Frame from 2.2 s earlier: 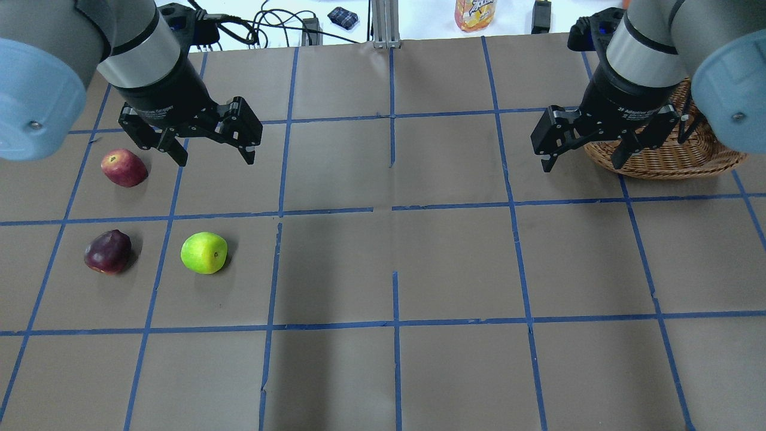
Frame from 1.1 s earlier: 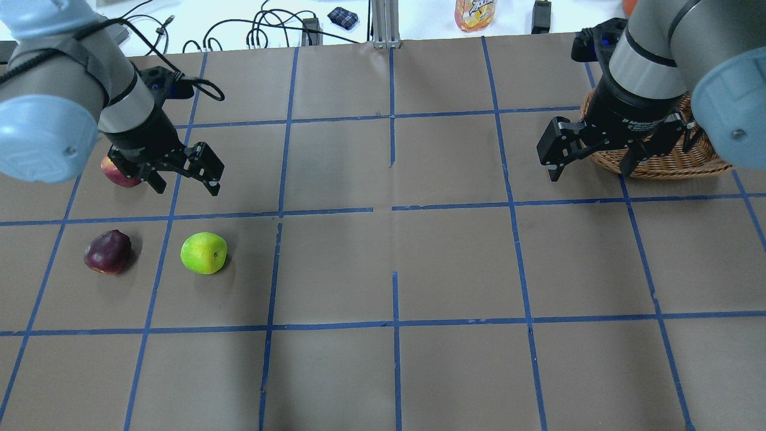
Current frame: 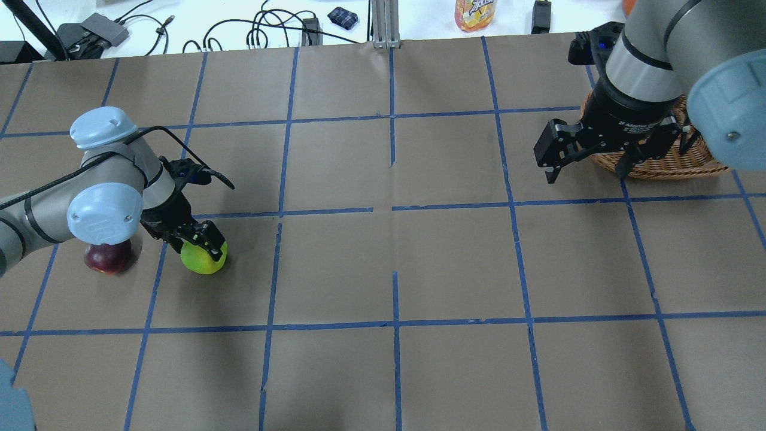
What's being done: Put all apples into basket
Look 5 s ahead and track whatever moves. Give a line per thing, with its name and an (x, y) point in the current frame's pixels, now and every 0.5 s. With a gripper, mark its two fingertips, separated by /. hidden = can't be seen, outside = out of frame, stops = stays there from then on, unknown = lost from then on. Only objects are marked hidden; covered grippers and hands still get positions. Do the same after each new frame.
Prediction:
green apple: (205, 253) (220, 237) (296, 209) (358, 199) (378, 202) (393, 205) (393, 205) (393, 205) (393, 205) (393, 205) (410, 196)
dark purple apple: (109, 251) (109, 251) (109, 251) (109, 251) (109, 251) (109, 251) (109, 251) (109, 251) (109, 251) (110, 252) (127, 245)
robot's left gripper: (183, 249)/(219, 256) (199, 244)/(228, 245) (272, 210)/(305, 203) (364, 207)/(394, 195) (369, 209)/(407, 195) (328, 175)/(370, 159) (210, 169)/(257, 166) (109, 194)/(151, 202) (70, 224)/(109, 235) (86, 243)/(124, 253) (96, 250)/(129, 259)
robot's right gripper: (551, 178)/(615, 174) (553, 178)/(617, 175) (550, 179)/(613, 176) (543, 183)/(602, 180) (531, 162)/(586, 160) (501, 155)/(552, 154) (432, 165)/(480, 164) (381, 182)/(425, 181) (373, 193)/(416, 192) (373, 201)/(415, 200) (374, 205)/(410, 203)

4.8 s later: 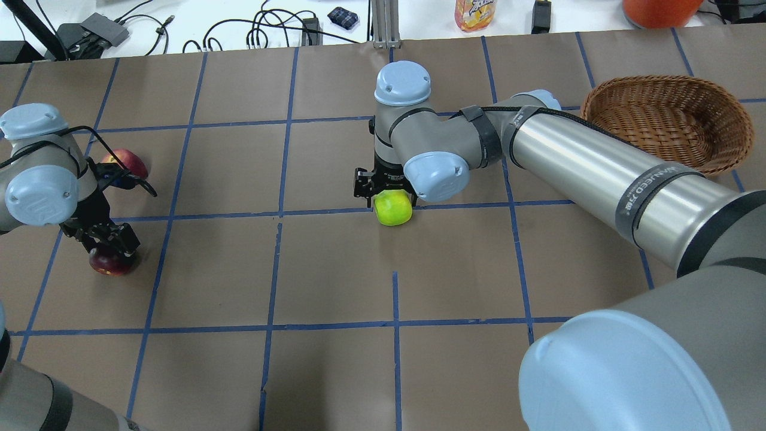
green apple: (393, 205) (444, 178) (495, 152) (610, 128) (689, 118) (714, 116) stops
dark purple apple: (113, 254) (156, 228) (199, 203) (296, 179) (375, 195) (389, 200) stops
robot's left gripper: (95, 251)/(130, 260) (96, 238)/(129, 246) (164, 206)/(200, 208) (278, 184)/(315, 175) (359, 202)/(393, 191) (365, 205)/(406, 194) (301, 169)/(346, 159) (173, 143)/(217, 141) (95, 145)/(134, 150) (94, 162)/(129, 168) (101, 166)/(134, 171)
robot's right gripper: (371, 205)/(413, 204) (380, 194)/(412, 193) (457, 152)/(492, 154) (587, 125)/(625, 125) (668, 116)/(706, 112) (693, 116)/(730, 111) (693, 112)/(729, 109) (687, 117)/(734, 115) (683, 107)/(733, 105) (589, 91)/(641, 93) (463, 120)/(511, 124)

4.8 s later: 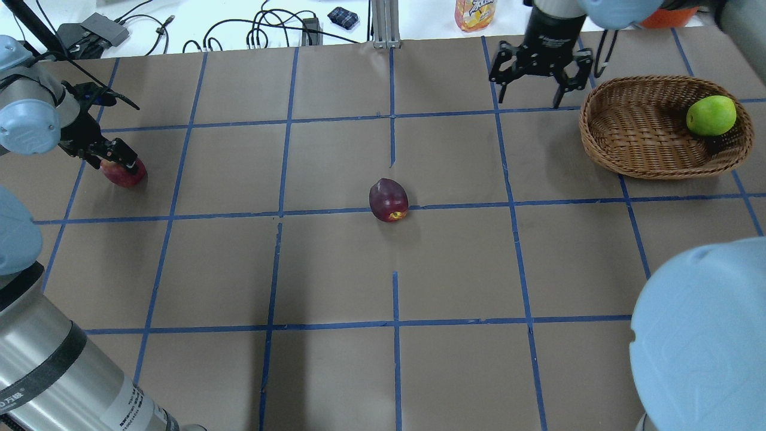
dark purple apple: (389, 200) (389, 200) (389, 200) (389, 200) (388, 200) (397, 184) (487, 152) (616, 125) (642, 125) (667, 126) (669, 130)
red apple: (123, 168) (120, 164) (127, 159) (169, 153) (212, 163) (263, 162) (335, 173) (395, 206) stops
robot's left gripper: (100, 166)/(134, 171) (104, 164)/(132, 168) (110, 159)/(139, 160) (150, 155)/(183, 152) (191, 169)/(225, 161) (241, 171)/(275, 160) (326, 180)/(358, 166) (378, 212)/(411, 200) (366, 194)/(407, 179) (288, 175)/(339, 161) (214, 177)/(273, 172)
robot's right gripper: (501, 102)/(551, 108) (409, 151)/(455, 152) (365, 172)/(408, 173) (365, 198)/(407, 198) (367, 205)/(407, 206) (374, 192)/(410, 192) (470, 150)/(510, 152) (597, 124)/(640, 126) (642, 123)/(683, 121) (651, 128)/(690, 125) (654, 127)/(701, 124)

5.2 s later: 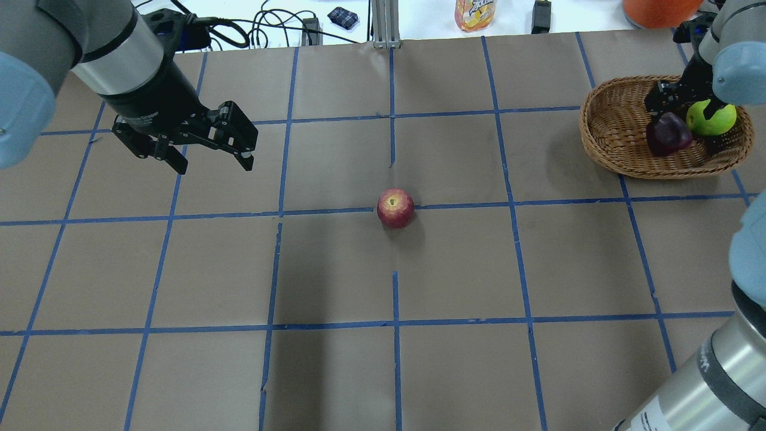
red apple: (395, 208) (395, 208) (395, 208) (395, 208) (395, 208) (395, 208) (416, 185) (444, 155) (545, 122) (617, 121) (637, 127)
robot's left gripper: (190, 170)/(250, 166) (163, 153)/(224, 151) stops
robot's right gripper: (655, 119)/(703, 116) (583, 113)/(633, 108) (473, 143)/(521, 145) (406, 179)/(451, 186) (373, 195)/(416, 203) (373, 204)/(415, 211) (379, 207)/(412, 212) (414, 161)/(449, 169) (532, 118)/(571, 122) (615, 121)/(653, 123) (621, 126)/(656, 128)

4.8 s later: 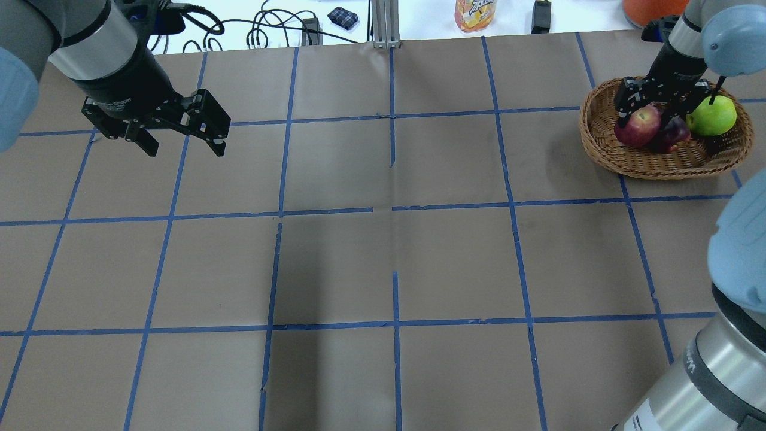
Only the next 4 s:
robot's right gripper: (623, 124)/(658, 126) (617, 131)/(651, 133) (613, 131)/(655, 134) (618, 113)/(666, 116) (580, 101)/(638, 106) (550, 141)/(613, 145) (528, 162)/(593, 161) (539, 175)/(606, 175) (535, 180)/(603, 180)

